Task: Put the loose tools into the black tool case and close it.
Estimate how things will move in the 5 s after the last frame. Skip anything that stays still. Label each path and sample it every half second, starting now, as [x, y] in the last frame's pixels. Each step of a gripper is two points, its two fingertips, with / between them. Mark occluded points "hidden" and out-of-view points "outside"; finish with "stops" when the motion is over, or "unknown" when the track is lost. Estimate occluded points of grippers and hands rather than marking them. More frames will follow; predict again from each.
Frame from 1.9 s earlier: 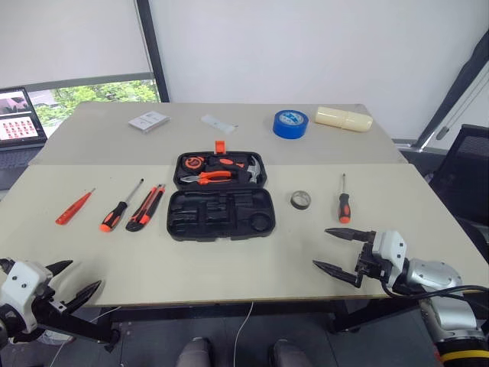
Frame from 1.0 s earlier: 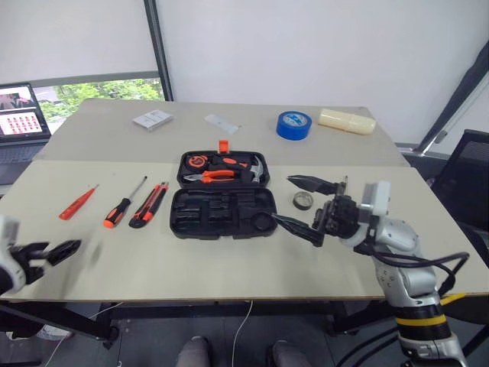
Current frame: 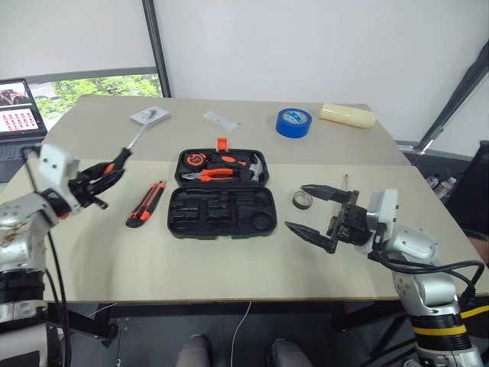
black tool case: [222, 193] [219, 193] [222, 193] [224, 193] [224, 193] [224, 194] [219, 194] [219, 194] [209, 196] stops
black and orange screwdriver: [125, 153] [203, 199] [209, 195] [212, 194] [212, 196] [212, 196] [208, 196] [207, 197] [196, 199] stops
black and orange screwdriver: [346, 203] [344, 202] [346, 203] [347, 203] [347, 203] [347, 203] [340, 200] [341, 200] [292, 173] [239, 182] [234, 194]
red voltage tester pen: [73, 203] [70, 204] [75, 202] [76, 201] [77, 201] [78, 203] [74, 206] [72, 206] [59, 215] stops
orange and black utility knife: [146, 205] [143, 206] [146, 204] [148, 203] hidden [150, 205] [145, 206] [144, 206] [133, 211] stops
small black tape roll: [303, 200] [300, 199] [302, 199] [303, 199] [303, 199] [303, 199] [297, 198] [298, 198] [288, 195] stops
left gripper: [113, 162]/[125, 171] [200, 196]/[200, 202] [205, 193]/[205, 198] [202, 180]/[203, 184] [211, 190]/[211, 194] [192, 190]/[203, 214] [181, 209]/[191, 241] [186, 209]/[198, 241] [165, 205]/[184, 231] [148, 206]/[173, 227] [147, 208]/[172, 229]
right gripper: [300, 187]/[284, 222] [313, 194]/[296, 228] [313, 195]/[296, 229] [313, 197]/[296, 232] [313, 196]/[296, 229] [376, 222]/[346, 239] [382, 209]/[351, 212] [349, 200]/[336, 207] [288, 169]/[281, 174] [237, 178]/[233, 185] [236, 189]/[234, 198]

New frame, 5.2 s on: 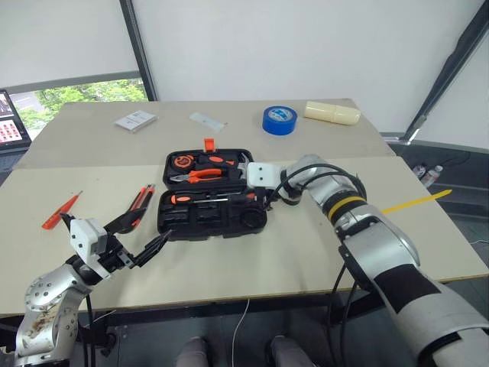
red voltage tester pen: [61, 212] [61, 212] [61, 212] [61, 212] [59, 214] [63, 211] [65, 210] [64, 211] [65, 209] [116, 176] [192, 205]
left gripper: [147, 209]/[172, 230] [147, 209]/[173, 232] [146, 209]/[172, 231] [145, 210]/[170, 230] [125, 218]/[152, 235] [57, 245]/[79, 250] [47, 244]/[51, 243] [73, 204]/[77, 208] [64, 208]/[78, 214] [108, 174]/[118, 180] [182, 199]/[185, 211]
right gripper: [236, 194]/[234, 203] [227, 195]/[226, 203] [227, 189]/[228, 195] [222, 195]/[221, 200] [225, 189]/[223, 197] [262, 177]/[255, 202] [285, 193]/[271, 226] [273, 173]/[258, 211] [281, 180]/[264, 217] [291, 186]/[279, 223] [286, 191]/[282, 226]

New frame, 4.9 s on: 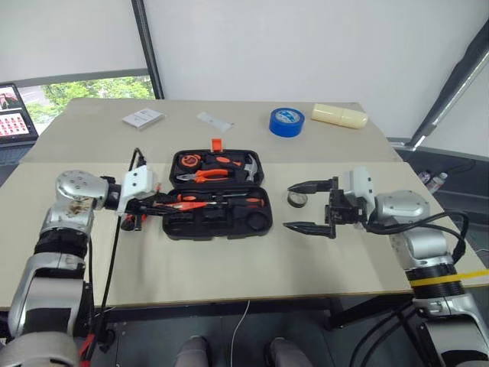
red voltage tester pen: [189, 205] [201, 206] [198, 208] [194, 209] [197, 209] [198, 209] [195, 210] [190, 211] [201, 208] [196, 210] [196, 210]
orange and black utility knife: [141, 207] [143, 206] [142, 207] [140, 207] [143, 206] [143, 206] [141, 208] [136, 209] [148, 205] [144, 203] [155, 186]
left gripper: [179, 199]/[182, 211] [195, 201]/[198, 211] [195, 197]/[197, 206] [194, 191]/[194, 200] [196, 203]/[196, 206] [200, 203]/[200, 206] [175, 199]/[183, 209] [129, 193]/[150, 213] [68, 241]/[98, 245] [131, 192]/[153, 199] [151, 179]/[163, 192]
right gripper: [287, 189]/[283, 224] [283, 198]/[278, 234] [284, 199]/[279, 234] [285, 200]/[280, 235] [285, 198]/[279, 232] [286, 198]/[278, 232] [290, 200]/[281, 233] [296, 203]/[286, 236] [300, 200]/[285, 233] [289, 189]/[277, 225] [296, 194]/[285, 230]

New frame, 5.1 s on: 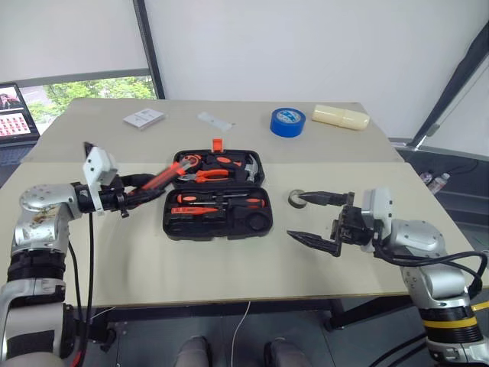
orange and black utility knife: [157, 183] [210, 219] [210, 222] stops
small black tape roll: [298, 199] [299, 198] [299, 198] [299, 198] [296, 199] [295, 200] [296, 199] [294, 197] [300, 197] [284, 205] [261, 218]
left gripper: [155, 177]/[165, 190] [208, 211]/[210, 229] [212, 201]/[213, 210] [216, 207]/[216, 210] [215, 218]/[215, 221] [211, 220]/[211, 223] [195, 217]/[197, 225] [164, 214]/[176, 240] [181, 208]/[193, 238] [182, 210]/[195, 240] [180, 215]/[193, 244]
right gripper: [297, 195]/[287, 231] [299, 204]/[291, 240] [301, 203]/[291, 239] [302, 200]/[291, 234] [303, 203]/[290, 234] [309, 209]/[296, 239] [338, 217]/[321, 243] [351, 210]/[330, 232] [307, 194]/[296, 216] [283, 198]/[278, 215] [260, 210]/[257, 225]

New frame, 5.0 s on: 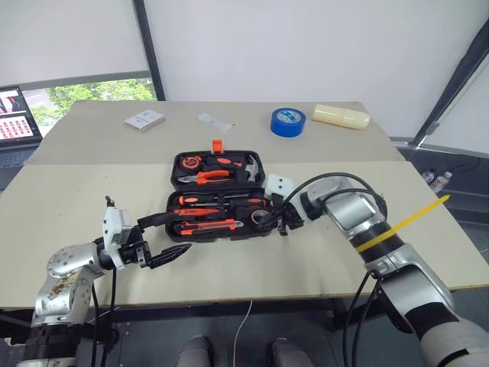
black tool case: [219, 196] [219, 196] [216, 197] [217, 198] [222, 224] [222, 229] [221, 230] [222, 227] [225, 218] [225, 224] [233, 246]
black and orange screwdriver: [207, 199] [207, 199] [204, 200] [205, 201] [208, 226] [209, 232] [208, 232] [209, 230] [212, 224] [212, 217] hidden
black and orange screwdriver: [237, 203] [237, 204] [234, 204] [235, 206] [241, 234] [242, 239] [241, 239] [242, 237] [245, 230] [244, 226] hidden
red voltage tester pen: [198, 212] [198, 213] [194, 213] [195, 215] [197, 243] [198, 248] [196, 248] [197, 247] [200, 237] [199, 226] hidden
orange and black utility knife: [209, 226] [209, 228] [206, 229] [207, 229] [209, 262] [209, 268] [208, 268] [209, 266] [211, 253] [206, 237] hidden
small black tape roll: [261, 218] [258, 222] [257, 222] [258, 224] [266, 257] [267, 265] [266, 264] [267, 261] [270, 248] [270, 239] hidden
left gripper: [180, 215]/[193, 244] [174, 210]/[191, 239] [146, 183]/[151, 185] [172, 190]/[173, 193] [173, 216]/[174, 220] [147, 219]/[161, 226] [174, 197]/[175, 202] [185, 194]/[185, 200] [177, 189]/[178, 196] [167, 204]/[171, 209] [156, 217]/[169, 229]
right gripper: [260, 210]/[257, 225] [254, 220]/[252, 233] [277, 190]/[277, 193] [259, 187]/[258, 190] [266, 209]/[265, 214] [290, 204]/[286, 211] [271, 205]/[270, 211] [267, 197]/[267, 202] [270, 194]/[269, 200] [285, 210]/[283, 216] [298, 239]/[293, 251]

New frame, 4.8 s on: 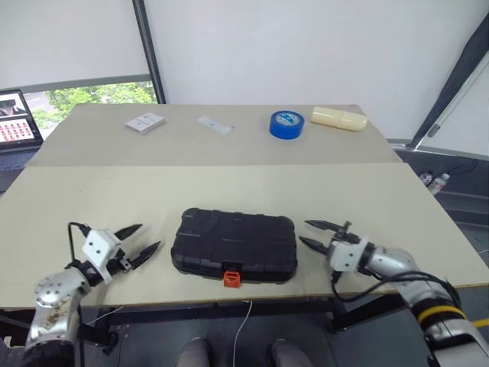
black tool case: [234, 245] [232, 246] [233, 237] [238, 223] [234, 221] [232, 223] [230, 222] [229, 222] [228, 223] stops
left gripper: [143, 224]/[161, 241] [175, 205]/[181, 212] [184, 203]/[185, 206] [174, 202]/[175, 205] [228, 213]/[228, 216] [240, 218]/[240, 221] [239, 217]/[239, 220] [238, 217]/[238, 219] [238, 218]/[238, 221] [225, 221]/[227, 226] [167, 231]/[179, 245]
right gripper: [304, 221]/[298, 236] [289, 266]/[287, 273] [280, 268]/[279, 270] [290, 237]/[289, 239] [272, 249]/[271, 252] [253, 250]/[252, 252] [249, 245]/[248, 247] [244, 240]/[243, 242] [251, 243]/[251, 245] [262, 239]/[260, 244] [294, 234]/[289, 253]

